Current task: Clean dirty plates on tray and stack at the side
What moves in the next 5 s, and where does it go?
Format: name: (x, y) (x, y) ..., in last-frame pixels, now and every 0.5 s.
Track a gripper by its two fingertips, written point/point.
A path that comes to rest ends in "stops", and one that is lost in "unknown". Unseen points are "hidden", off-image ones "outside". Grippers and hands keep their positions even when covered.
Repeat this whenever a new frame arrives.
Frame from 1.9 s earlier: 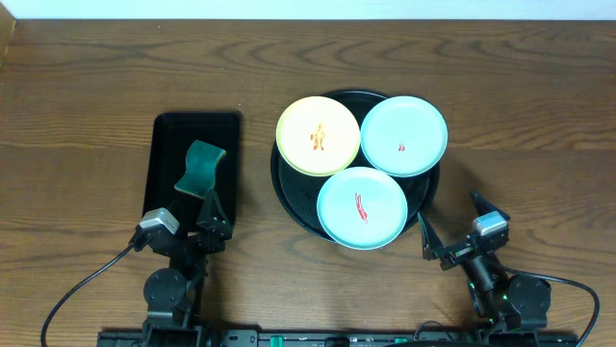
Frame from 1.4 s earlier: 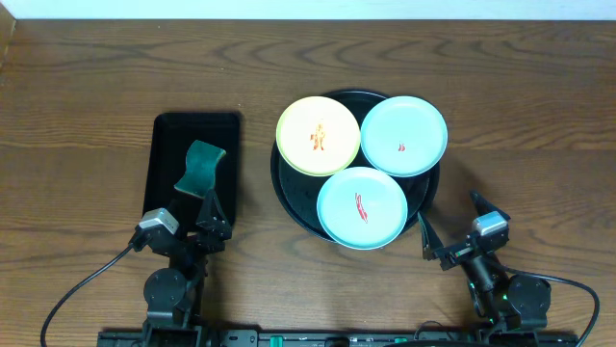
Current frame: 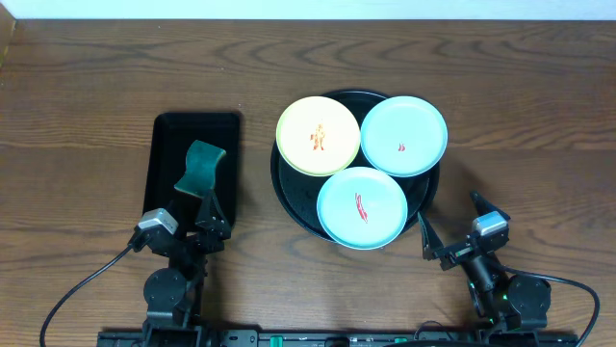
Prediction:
robot's left gripper: (176, 202)/(211, 194) (176, 203)/(211, 194) (175, 205)/(211, 191) (179, 197)/(217, 181) (169, 200)/(211, 183) (169, 184)/(211, 168) (172, 144)/(215, 134) (183, 157)/(222, 152) (173, 156)/(209, 153) (177, 154)/(212, 153) (186, 162)/(220, 162)
robot's right gripper: (421, 213)/(469, 193) (425, 210)/(472, 194) (428, 199)/(473, 191) (434, 179)/(483, 174) (437, 169)/(488, 160) (434, 169)/(484, 160) (425, 174)/(472, 165) stops

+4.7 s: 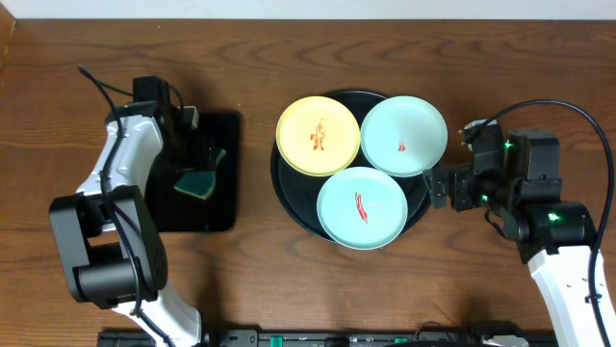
robot's left gripper: (180, 160)/(214, 159) (187, 162)/(219, 162) (196, 168)/(211, 168) (200, 166)/(204, 166) (186, 161)/(212, 159) (192, 171)/(218, 168) (206, 169)/(209, 169) (204, 175)/(207, 174) stops
robot's right gripper: (426, 173)/(473, 164) (426, 173)/(473, 164) (426, 173)/(473, 164) (426, 173)/(473, 164) (426, 173)/(473, 164) (426, 173)/(473, 164) (426, 174)/(473, 165) (408, 191)/(450, 182) (400, 193)/(418, 191) (404, 201)/(408, 201) (403, 201)/(405, 201)

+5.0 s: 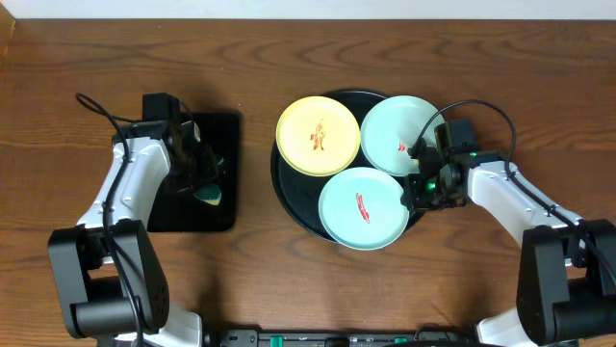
green and yellow sponge: (207, 177) (207, 177) (204, 159) (212, 155) (226, 161) (240, 165) (249, 166) (251, 166) (253, 161) (256, 149) (292, 147)
black rectangular tray: (192, 172) (192, 172) (192, 172) (196, 171) (201, 170) (208, 170) (216, 171) (217, 171) (220, 171) stops
robot's left gripper: (208, 175)/(211, 175) (208, 175)/(211, 174) (200, 148)/(203, 148) (217, 159)/(220, 158) (231, 163)/(234, 162) (242, 161)/(245, 161) (251, 162)/(254, 161) (252, 162)/(255, 161) (256, 162)/(259, 161) (251, 164)/(255, 163) (303, 146)/(306, 146)

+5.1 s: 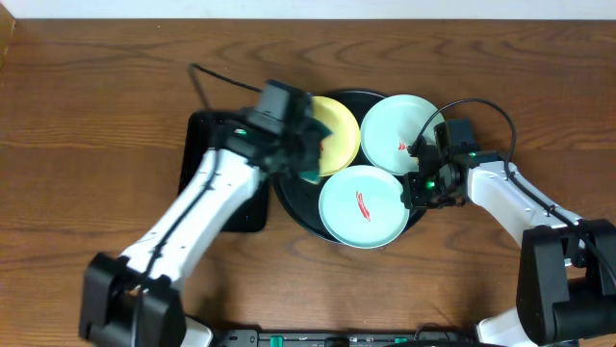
green and yellow sponge: (309, 150) (363, 185) (363, 199) (354, 192) (362, 192) (339, 193) (294, 161) (260, 155) (244, 166) (236, 170) (235, 170)
robot's left gripper: (320, 151)/(324, 151) (375, 187)/(378, 187) (366, 207)/(369, 207) (360, 182)/(363, 181) (375, 198)/(378, 198) (343, 206)/(346, 205) (309, 164)/(312, 163) (238, 154)/(241, 154) (227, 169)/(253, 163) (237, 161)/(240, 160) (223, 169)/(252, 164)

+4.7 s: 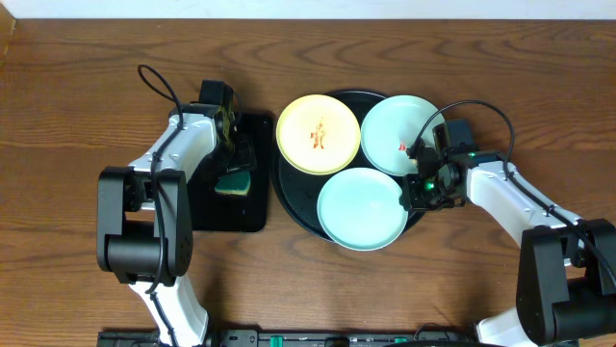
mint green plate: (362, 209) (363, 200) (384, 162) (391, 147) (446, 118) (514, 140) (506, 148) stops
robot's right gripper: (402, 202)/(402, 202) (404, 187)/(404, 187) (419, 142)/(419, 142) (412, 131)/(412, 131) (498, 127)/(498, 127) (548, 171)/(548, 171) (535, 178)/(535, 178) (496, 146)/(512, 159) (433, 138)/(449, 142) (433, 146)/(443, 148) (446, 138)/(446, 138)

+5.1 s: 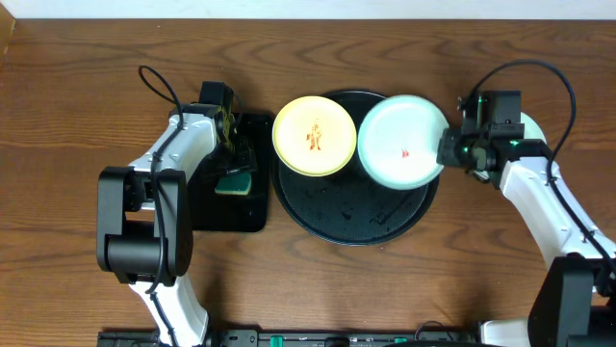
green and yellow sponge: (235, 170) (235, 171) (235, 170) (234, 167) (228, 151) (225, 142) (224, 142) (231, 146) (287, 154) (356, 162) (362, 168)
mint green plate: (403, 142) (387, 180) (387, 180) (387, 180) (387, 180) (387, 180) (387, 180) (387, 180) (383, 181) (378, 183) (378, 184)
robot's left gripper: (223, 170)/(252, 164) (228, 170)/(247, 166) (221, 171)/(254, 165) (236, 165)/(239, 165) (231, 152)/(234, 151) (225, 130)/(228, 129) (225, 130)/(228, 129) (227, 134)/(230, 134) (277, 134)/(280, 134) (377, 164)/(380, 164) (394, 183)/(396, 183)
robot's right gripper: (446, 147)/(446, 147) (428, 180)/(428, 180) (428, 179)/(428, 179) (427, 179)/(427, 179) (427, 179)/(427, 179) (427, 179)/(427, 179) (427, 179)/(427, 179) (427, 179)/(427, 179) (426, 179)/(426, 179) (419, 181)/(419, 181) (419, 184)/(419, 184)

